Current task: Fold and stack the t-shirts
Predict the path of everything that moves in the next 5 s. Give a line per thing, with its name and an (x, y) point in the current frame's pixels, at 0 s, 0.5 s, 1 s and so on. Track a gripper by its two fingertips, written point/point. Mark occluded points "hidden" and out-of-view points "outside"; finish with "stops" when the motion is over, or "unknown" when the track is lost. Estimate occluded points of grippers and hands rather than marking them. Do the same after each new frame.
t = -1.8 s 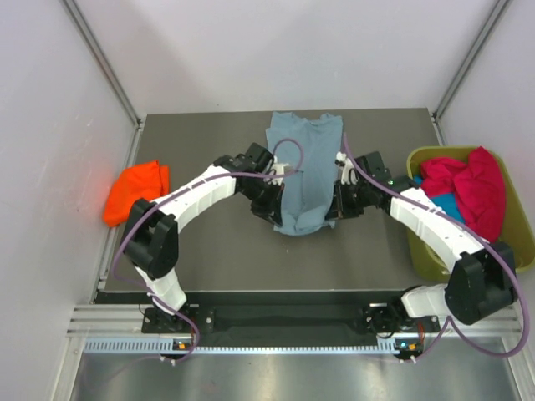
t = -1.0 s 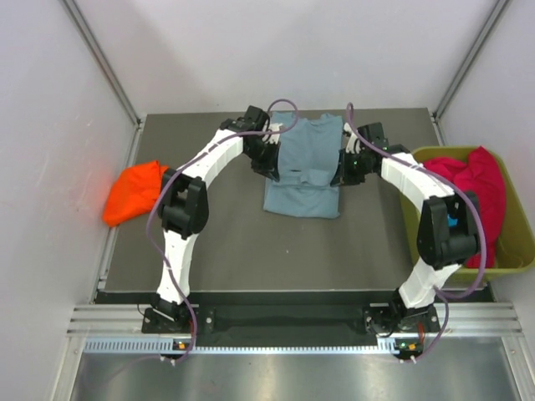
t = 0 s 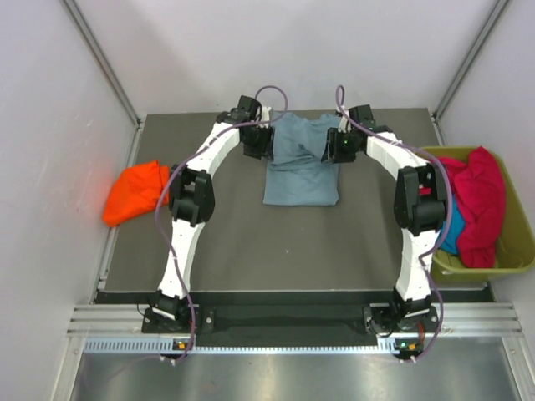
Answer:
grey-blue t-shirt: (303, 160) (303, 160) (303, 160) (303, 160) (303, 160) (307, 166) (304, 182) (301, 176) (300, 174) (299, 170) (298, 167)
robot's left gripper: (261, 159)/(272, 160) (248, 174)/(262, 173) (255, 200)/(270, 194) (260, 204)/(273, 198) (271, 204)/(271, 204) (271, 206)/(271, 206) (274, 216)/(274, 216) (272, 183)/(272, 183) (269, 162)/(269, 162) (271, 153)/(271, 153) (257, 134)/(272, 136)
robot's right gripper: (323, 161)/(332, 162) (332, 166)/(344, 166) (337, 201)/(347, 205) (331, 199)/(339, 204) (333, 201)/(333, 202) (337, 203)/(338, 203) (344, 219)/(344, 219) (341, 185)/(341, 185) (331, 151)/(332, 151) (328, 148)/(328, 148) (328, 138)/(336, 140)

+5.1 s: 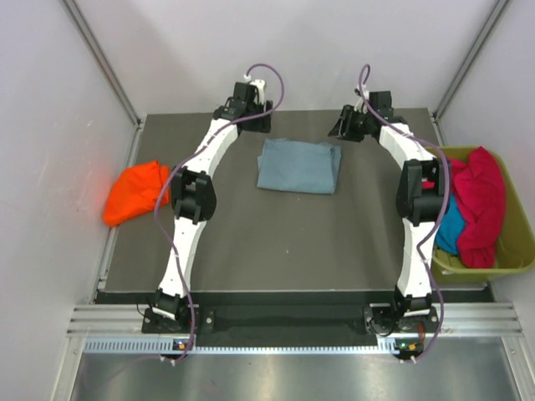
grey-blue t-shirt: (298, 166) (298, 166) (298, 166) (298, 166) (298, 166) (286, 167) (250, 170) (210, 177) (173, 179) (154, 174) (148, 173)
robot's left gripper: (253, 126)/(269, 128) (241, 136)/(257, 135) (245, 168)/(258, 161) (261, 168)/(270, 160) (273, 169)/(277, 165) (274, 171)/(274, 171) (233, 161)/(233, 161) (194, 168)/(195, 168) (161, 169)/(162, 169) (143, 163)/(144, 163) (134, 160)/(135, 160)
robot's right gripper: (329, 135)/(338, 137) (321, 134)/(328, 136) (313, 155)/(320, 157) (313, 161)/(320, 163) (311, 162)/(319, 164) (312, 161)/(321, 163) (337, 141)/(353, 142) (343, 157)/(358, 158) (342, 156)/(357, 158) stops

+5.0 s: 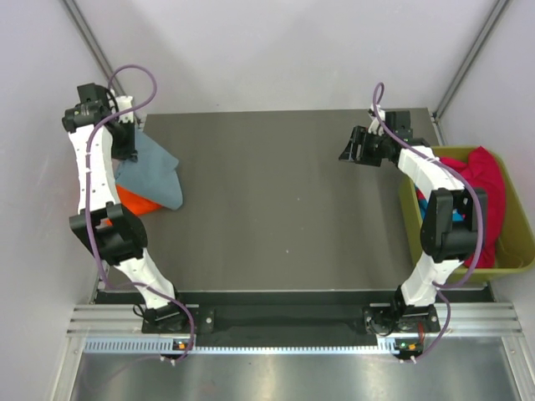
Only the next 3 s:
grey-blue t-shirt: (149, 173) (144, 176) (135, 180) (132, 183) stops
robot's left gripper: (134, 160)/(135, 160) (118, 162)/(119, 162) (115, 167)/(116, 167) (102, 158)/(118, 161) (175, 118)/(194, 122) (196, 94)/(217, 94) (202, 98)/(223, 98)
robot's right gripper: (341, 158)/(356, 161) (341, 159)/(356, 162) (341, 159)/(356, 161) (341, 162)/(356, 165) (341, 158)/(359, 160) (365, 118)/(395, 119) (372, 117)/(404, 118)

